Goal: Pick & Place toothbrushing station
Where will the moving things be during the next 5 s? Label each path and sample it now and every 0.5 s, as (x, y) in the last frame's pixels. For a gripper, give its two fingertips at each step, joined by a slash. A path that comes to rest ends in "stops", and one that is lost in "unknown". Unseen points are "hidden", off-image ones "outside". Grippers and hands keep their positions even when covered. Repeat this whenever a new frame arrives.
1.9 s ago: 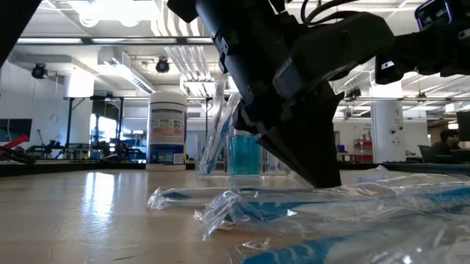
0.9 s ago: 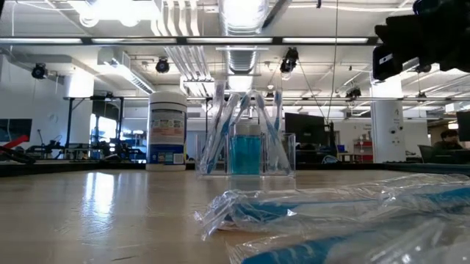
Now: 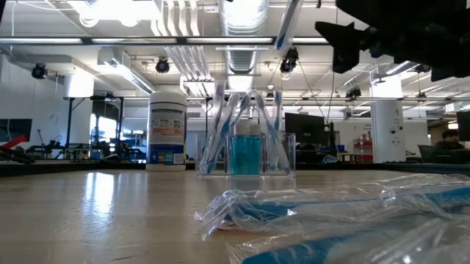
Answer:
wrapped blue toothbrush: (293, 1) (293, 4) (294, 7) (296, 19) (300, 35) (297, 49) (282, 84) (278, 111) (277, 124) (276, 127) (276, 128)
robot's left gripper: outside outside outside outside outside outside (176, 15)/(175, 11) (165, 24)/(164, 20) (165, 24)/(164, 21) (166, 21)/(164, 17) (165, 18)/(164, 13)
robot's right gripper: (338, 4)/(318, 24) outside/(293, 20) outside/(290, 8) outside/(294, 1) (300, 18)/(299, 19) (290, 48)/(290, 49) (275, 78)/(275, 79) (271, 105)/(271, 106) (272, 124)/(272, 124) (274, 126)/(274, 127) (288, 74)/(289, 81)

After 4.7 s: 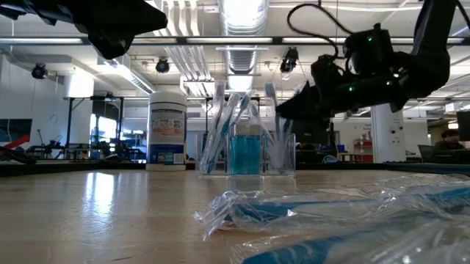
wrapped orange toothbrush: (339, 208) (339, 208) (339, 208) (339, 208) (339, 208) (339, 208) (339, 208) (339, 208) (298, 202) (277, 194) (279, 76)
robot's left gripper: (165, 20)/(164, 16) (165, 18)/(164, 14) (166, 21)/(165, 18) (164, 31)/(163, 29) (169, 17)/(169, 16) outside (320, 26)/(330, 14) (394, 152)/(434, 146) (340, 206)/(362, 212) (311, 215)/(312, 216) (336, 49)/(336, 49)
robot's right gripper: (276, 109)/(277, 114) (313, 50)/(311, 56) (372, 27)/(371, 27) (375, 48)/(375, 48) stops

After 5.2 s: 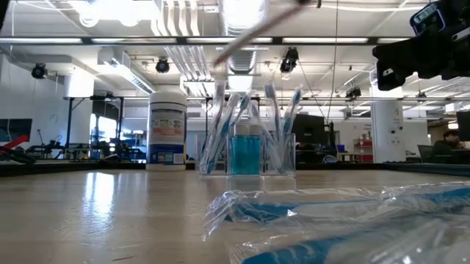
wrapped orange toothbrush: (281, 18) (212, 22) (220, 83) (219, 110) (211, 126) (209, 128) stops
robot's left gripper: outside (214, 9)/(214, 8) (221, 51)/(221, 51) (226, 82)/(226, 82) (218, 104)/(218, 104) (215, 115)/(215, 115) (210, 114)/(212, 114) (206, 86)/(210, 84) (216, 16)/(216, 14) outside (459, 50)/outside
robot's right gripper: (375, 51)/(374, 52) (375, 50)/(374, 51) (375, 49)/(374, 50) (375, 49)/(374, 50) (374, 51)/(374, 52) (374, 51)/(374, 52) (374, 51)/(374, 52) (374, 51)/(374, 52) (374, 51)/(374, 52) (374, 52)/(373, 52) (375, 61)/(374, 61)

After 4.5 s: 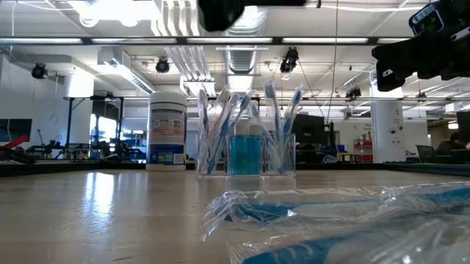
wrapped blue toothbrush: (371, 205) (371, 205) (355, 202) (294, 190) (283, 186) (283, 186) (291, 180) (296, 114) (266, 23) (249, 15) (286, 11)
wrapped blue and white toothbrush: (393, 238) (393, 238) (373, 230) (296, 201) (283, 197) (283, 197) (285, 198) stops
robot's left gripper: outside (459, 50)/outside outside (330, 189)/(352, 201) (348, 141)/(376, 138) (335, 163)/(361, 163) (330, 175)/(343, 177) (345, 109)/(347, 109) outside outside outside
robot's right gripper: (374, 52)/(373, 52) (375, 61)/(374, 61) (375, 65)/(374, 65) (374, 61)/(373, 61) (374, 62)/(373, 63) (374, 62)/(373, 63) (374, 62)/(373, 63) (374, 62)/(373, 63) (378, 60)/(377, 61) (383, 28)/(382, 29) (381, 6)/(364, 20)

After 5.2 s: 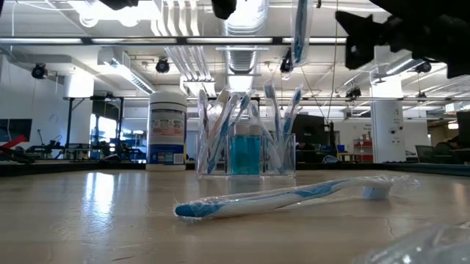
wrapped blue toothbrush: (302, 7) (303, 16) (303, 15) (304, 15) (302, 31) (280, 67) (270, 109) (272, 123) (270, 122) (268, 122) (266, 121)
robot's left gripper: outside outside outside outside outside (163, 2)/(163, 1) (146, 5)/(145, 4) (146, 0)/outside (146, 1)/outside (146, 1)/(145, 0) (145, 6)/(144, 4)
robot's right gripper: outside/(338, 15) outside/(286, 16) outside/(293, 3) outside (294, 16)/(293, 17) (273, 55)/(273, 56) (263, 97)/(263, 97) (267, 119)/(267, 119) (272, 128)/(273, 128) (277, 93)/(278, 99) (346, 36)/(337, 47)

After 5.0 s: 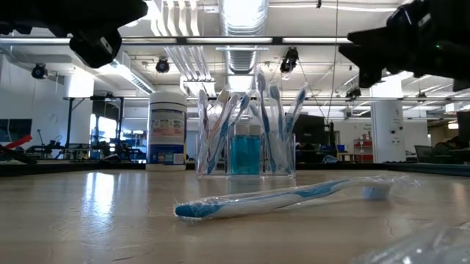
wrapped blue and white toothbrush: (288, 197) (288, 197) (288, 197) (288, 197) (278, 191) (290, 99) (228, 11) (200, 30) (221, 72) (225, 103) (213, 116)
robot's left gripper: (145, 6)/(144, 4) (204, 14)/(204, 13) (322, 76)/(338, 66) (349, 157)/(394, 157) (333, 189)/(351, 196) (343, 118)/(344, 119) outside (192, 31)/(192, 30) (224, 62)/(226, 62) (234, 84)/(235, 84) (221, 103)/(222, 103)
robot's right gripper: (346, 36)/(337, 47) (362, 52)/(361, 52) (362, 66)/(361, 66) (362, 66)/(361, 66) (362, 67)/(361, 67) (362, 69)/(362, 69) (364, 67)/(364, 68) stops

